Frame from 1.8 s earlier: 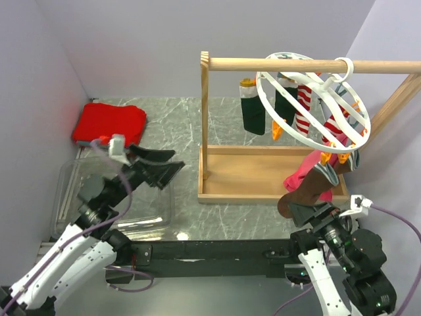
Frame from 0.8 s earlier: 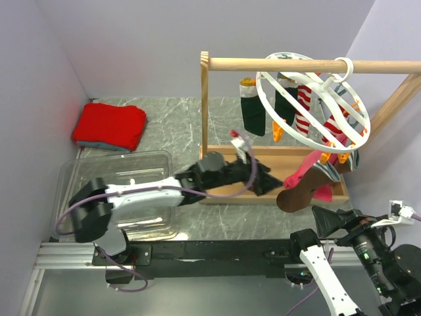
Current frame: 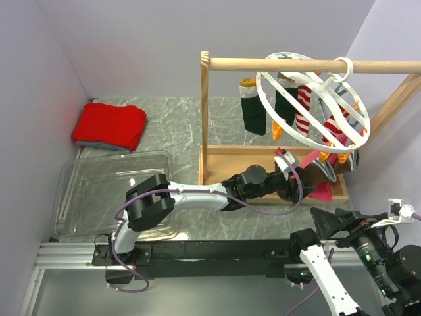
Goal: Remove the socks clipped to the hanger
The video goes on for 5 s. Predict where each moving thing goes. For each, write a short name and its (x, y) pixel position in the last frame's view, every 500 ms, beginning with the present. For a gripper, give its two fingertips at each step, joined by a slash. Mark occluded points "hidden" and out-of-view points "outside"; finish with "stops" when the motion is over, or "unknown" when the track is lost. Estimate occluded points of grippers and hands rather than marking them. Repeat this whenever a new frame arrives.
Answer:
brown sock with striped cuff: (305, 182) (295, 188) (285, 193) (279, 195) (278, 194) (278, 195) (278, 197) (279, 197) (281, 197) (271, 206) (244, 213)
red and white striped sock: (335, 128) (336, 126) (336, 127) (336, 128) (336, 129) (335, 131) (335, 132) (337, 133) stops
robot's left gripper: (305, 171)/(316, 188) (306, 191)/(307, 193) (298, 205)/(298, 207) (294, 201)/(294, 201) (292, 204)/(292, 204) (292, 205)/(292, 205) (291, 209)/(291, 209) (292, 210)/(292, 210) (292, 211)/(291, 211) (287, 215)/(287, 215) (269, 215)/(269, 215)
robot's right gripper: (313, 207)/(336, 208) (319, 197)/(344, 200) (317, 177)/(340, 175) (290, 160)/(312, 162) (300, 153)/(322, 153) (297, 149)/(318, 146) (302, 155)/(322, 150) (306, 155)/(322, 151) (312, 152)/(315, 151) (311, 152)/(315, 151) (303, 157)/(319, 155)

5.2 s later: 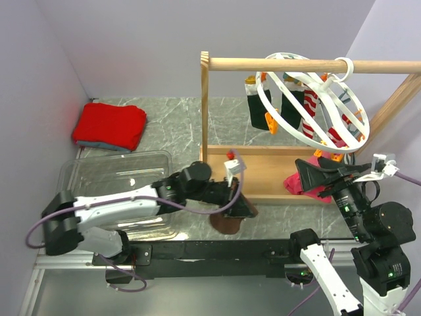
brown sock with striped cuff: (232, 214) (177, 192) (153, 193) (147, 189) stops
brown sock with striped cuff: (339, 169) (339, 169) (339, 169) (339, 169) (339, 169) (339, 169) (339, 169) (339, 171) (334, 175) (314, 187) (302, 194)
red and white striped sock: (339, 134) (339, 134) (339, 134) (339, 134) (339, 134) (339, 134) (339, 134) (339, 134) (339, 134) (339, 136) (341, 147)
red and white striped sock: (310, 111) (310, 111) (310, 111) (310, 111) (310, 111) (310, 111) (310, 111) (310, 111) (310, 111) (311, 113) (318, 122)
dark green sock with white cuff: (259, 104) (259, 104) (259, 104) (259, 104) (259, 104) (259, 104) (259, 104) (259, 104) (259, 104) (260, 102) (270, 101)
dark green sock with white cuff: (292, 104) (292, 104) (292, 104) (292, 104) (292, 104) (292, 104) (292, 104) (292, 104) (292, 104) (294, 103) (304, 106)
robot's left gripper: (254, 215)/(254, 215) (192, 180)/(192, 180) (154, 178)/(157, 177) (145, 181)/(164, 170) (185, 170)/(193, 167) (265, 180)/(276, 191) (307, 173)/(318, 190) (327, 173)/(334, 184) (326, 182)/(326, 182) (314, 185)/(314, 185) (296, 206)/(296, 206)
robot's right gripper: (298, 159)/(319, 157) (292, 167)/(313, 166) (287, 169)/(308, 167) (287, 170)/(308, 169) (293, 166)/(316, 167) (296, 165)/(318, 166) (301, 166)/(325, 167) (303, 172)/(326, 171) (303, 174)/(326, 174) (301, 175)/(322, 173) (313, 175)/(332, 170)

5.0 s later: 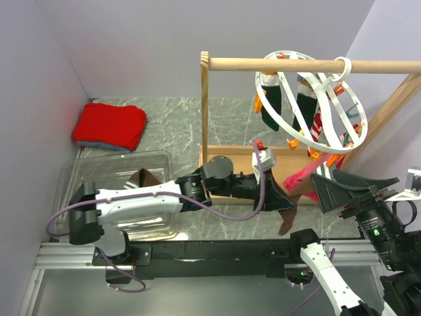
brown sock with striped cuff: (301, 194) (282, 190) (285, 195) (288, 199) (285, 202) (261, 209) (209, 189) (163, 187) (148, 190) stops
pink cloth: (308, 180) (311, 185) (308, 187) (305, 188) stops
red and white striped sock: (341, 148) (341, 162) (339, 170) (336, 176) stops
red and white striped sock: (319, 123) (339, 130) (336, 128) stops
dark green sock with white cuff: (270, 101) (289, 101) (286, 99) (284, 97) (289, 97) (294, 96) (288, 95) (291, 95) stops
dark green sock with white cuff: (305, 106) (327, 115) (323, 115) (320, 114) (323, 114) stops
robot's left gripper: (295, 205)/(295, 206) (272, 201)/(272, 202) (276, 209)/(276, 209) (278, 213)/(278, 213) (278, 213)/(278, 214) (263, 221)/(263, 221) (202, 180)/(202, 180) (151, 163)/(151, 163) (131, 177)/(147, 162) (159, 159)/(169, 151) (228, 192)/(241, 194)
robot's right gripper: (314, 174)/(334, 170) (320, 168)/(342, 169) (298, 151)/(318, 154) (304, 150)/(320, 154) (307, 152)/(314, 153) (307, 151)/(313, 153) stops

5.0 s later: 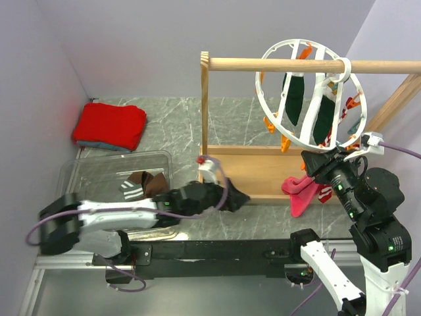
white round clip hanger: (312, 95) (312, 95) (312, 95) (314, 101) (314, 102) (315, 102) (317, 102) (318, 100) (317, 96) (318, 94) (330, 93)
pink cloth: (305, 190) (305, 190) (307, 188) (303, 184) (291, 193) (276, 193) (258, 188) (233, 180) (225, 180) (241, 183) (288, 185)
red and white striped sock: (335, 176) (335, 176) (335, 176) (330, 173) (336, 174) (330, 169) (321, 173) (294, 178) stops
red and white striped sock: (336, 125) (336, 125) (336, 125) (333, 126) (339, 130) (339, 130) (346, 142) (345, 161) (343, 159) hidden (351, 166)
dark green sock with white cuff: (293, 95) (292, 95) (292, 95) (283, 97) (287, 103) (289, 102) (306, 107) (327, 114) (329, 113) (326, 113) (353, 118)
dark green sock with white cuff: (324, 115) (324, 115) (324, 115) (319, 114) (326, 116) (327, 118) (337, 129) (353, 137) (352, 136) (346, 134) hidden
robot's left gripper: (234, 193)/(250, 197) (276, 182)/(292, 200) (306, 185)/(309, 188) (299, 190)/(300, 191) (290, 200)/(291, 202) (274, 197)/(275, 199) (248, 192)/(249, 195) (223, 182)/(226, 185) (217, 180)/(221, 184) (214, 178)/(225, 188) (237, 184)/(247, 201)
robot's right gripper: (304, 152)/(310, 153) (304, 152)/(310, 153) (304, 152)/(310, 154) (298, 162)/(320, 165) (311, 170)/(334, 171) (320, 174)/(342, 174) (330, 170)/(353, 175) (320, 169)/(343, 170) (293, 154)/(316, 154) (291, 150)/(310, 149) (288, 151)/(306, 149)

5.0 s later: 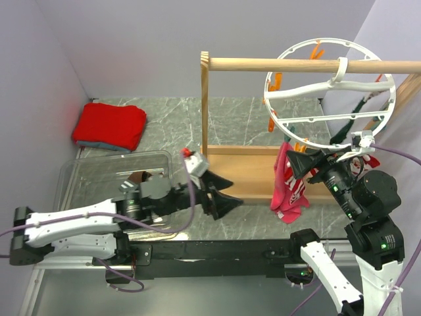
white round clip hanger: (330, 93) (333, 90) (327, 89) (324, 88) (323, 89) (323, 88) (321, 87) (322, 87) (324, 85) (324, 88) (321, 88)
pink cloth: (289, 186) (277, 183) (276, 185) stops
red and white striped sock: (295, 178) (291, 170) (295, 172) (298, 175) (300, 179) (301, 179) (300, 181) (298, 185) (290, 196) (246, 208) (182, 175)
red and white striped sock: (352, 166) (342, 167) (338, 166) (334, 165) hidden (334, 163) (335, 160) (338, 157) (337, 159) stops
dark green sock with white cuff: (353, 118) (353, 118) (351, 115) (340, 108) (341, 107) (342, 106) (339, 104) (339, 103) (343, 103) (343, 105) (332, 106)
robot's left gripper: (233, 184)/(243, 200) (266, 178)/(280, 198) (273, 166)/(290, 183) (290, 172)/(295, 176) (304, 173)/(305, 174) (308, 178)/(309, 179) (309, 179)/(309, 180) (309, 180)/(310, 181) (302, 189)/(302, 189) (248, 203)/(248, 203) (180, 168)/(180, 168)
robot's right gripper: (288, 151)/(306, 149) (288, 152)/(305, 150) (291, 155)/(309, 156) (294, 152)/(311, 156) (297, 150)/(315, 154) (295, 148)/(311, 151) (298, 148)/(315, 151) (301, 149)/(311, 151) (301, 148)/(307, 149) stops

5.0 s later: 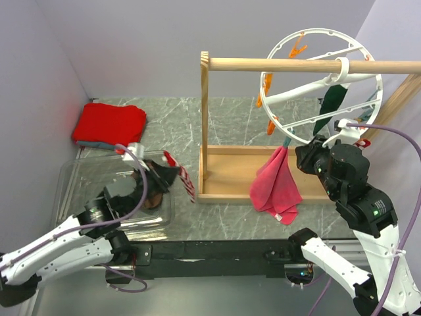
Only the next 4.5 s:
white round clip hanger: (321, 88) (325, 87) (325, 86) (323, 86) (320, 85) (317, 85) (320, 86) (326, 86) (328, 91) (332, 92)
pink cloth: (276, 187) (275, 186) (275, 186) (275, 186) (275, 186) (275, 186) (271, 181) (255, 164) (239, 140) (239, 138)
red and white striped sock: (182, 174) (157, 150) (140, 168) (131, 181) stops
red and white striped sock: (335, 161) (335, 165) (335, 163) (334, 163) (330, 162) (327, 161) (330, 162) (337, 163) (313, 174) (307, 173)
dark green sock with white cuff: (332, 106) (347, 105) (345, 105) (344, 105) (340, 105) (335, 106) (339, 106) (345, 106) (350, 129) (350, 139)
robot's left gripper: (180, 167)/(180, 167) (153, 137)/(153, 137) (126, 165)/(141, 151) (111, 162)/(125, 145) (184, 158)/(193, 155) (237, 181)/(258, 191) (258, 179)/(279, 188) (245, 155)/(245, 155) (226, 137)/(227, 137) (227, 139)/(228, 139)
robot's right gripper: (298, 148)/(304, 150) (295, 148)/(301, 149) (293, 147)/(299, 148) (294, 147)/(300, 149) (289, 147)/(295, 148) (288, 146)/(294, 147) (289, 149)/(295, 149) (279, 153)/(303, 157) (297, 156)/(323, 160) (308, 155)/(336, 159)

